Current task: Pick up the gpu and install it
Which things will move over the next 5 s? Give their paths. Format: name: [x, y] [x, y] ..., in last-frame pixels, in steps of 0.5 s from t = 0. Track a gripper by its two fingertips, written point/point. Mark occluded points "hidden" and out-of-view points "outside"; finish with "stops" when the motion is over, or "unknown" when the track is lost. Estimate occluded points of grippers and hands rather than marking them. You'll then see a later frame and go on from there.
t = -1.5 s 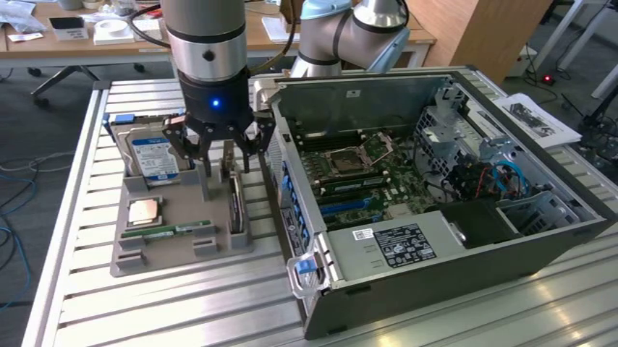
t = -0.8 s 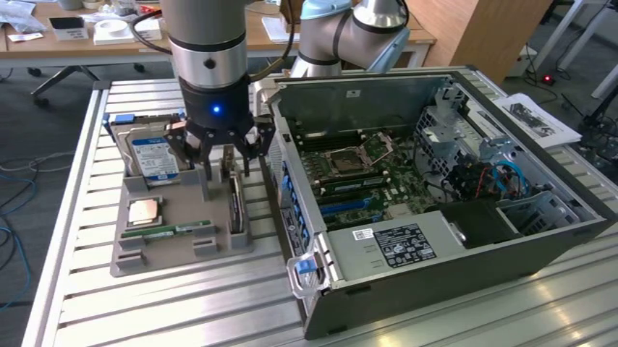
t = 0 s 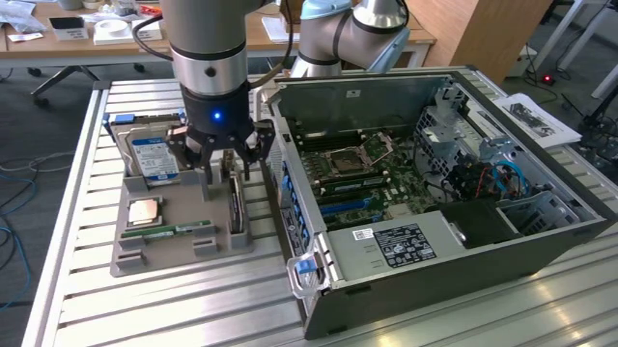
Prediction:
gripper: [246, 177]/[212, 180] [246, 179]/[213, 182] [246, 181]/[213, 184] [246, 182]/[213, 185] [246, 183]/[214, 186] [248, 183]/[216, 186] [249, 185]/[216, 189] [249, 188]/[217, 192] [249, 192]/[217, 195] stops

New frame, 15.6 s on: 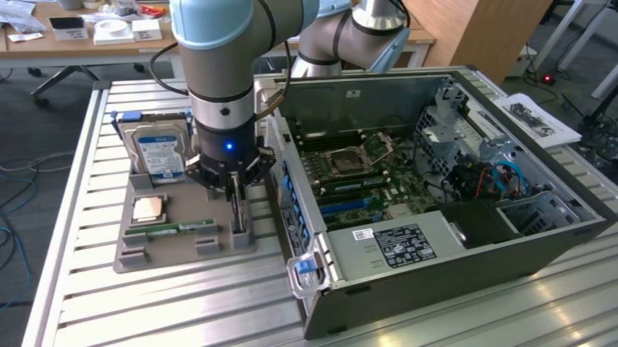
graphics card: [237, 193] [236, 192] [236, 191] [236, 188] [235, 182] [234, 176] [234, 172] [234, 172] [234, 171] stops
gripper: [242, 196]/[231, 198] [242, 196]/[231, 198] [241, 194]/[231, 196] [241, 191]/[230, 192] [241, 185]/[229, 187] [240, 179]/[229, 180] [240, 174]/[228, 176] [240, 174]/[228, 176] [239, 174]/[229, 176] [239, 174]/[228, 175] [239, 168]/[228, 169]

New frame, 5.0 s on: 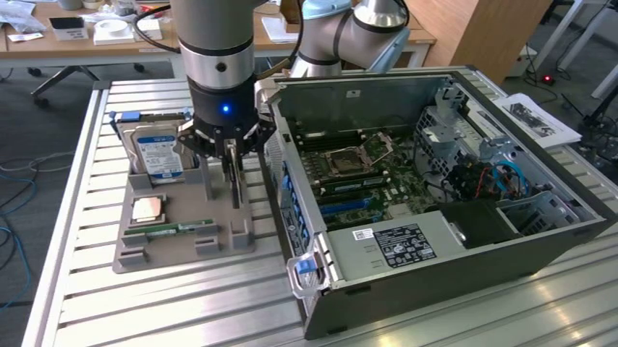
graphics card: [233, 167] [233, 166] [233, 162] [233, 157] [232, 148] [231, 137] [231, 127] [230, 118] [230, 110] [229, 103] [229, 97]
gripper: [239, 168]/[228, 169] [238, 166]/[227, 168] [238, 164]/[227, 165] [238, 158]/[227, 160] [237, 150]/[226, 152] [237, 141]/[225, 142] [236, 132]/[224, 133] [236, 122]/[224, 123] [236, 111]/[223, 113] [235, 101]/[222, 103] [235, 97]/[222, 99]

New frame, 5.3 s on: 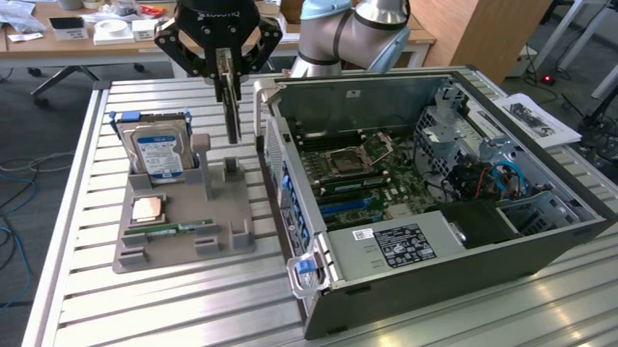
graphics card: [229, 93] [233, 92] [236, 91] [240, 91] [247, 90] [258, 89] [267, 89] [280, 88] [292, 87] [304, 86] [316, 85]
gripper: [235, 97]/[222, 99] [235, 97]/[222, 99] [238, 97]/[225, 98] [243, 96]/[230, 98] [251, 96]/[238, 97] [260, 95]/[247, 96] [270, 93]/[258, 95] [281, 92]/[269, 93] [292, 91]/[280, 92] [304, 90]/[292, 91] [316, 88]/[304, 89]

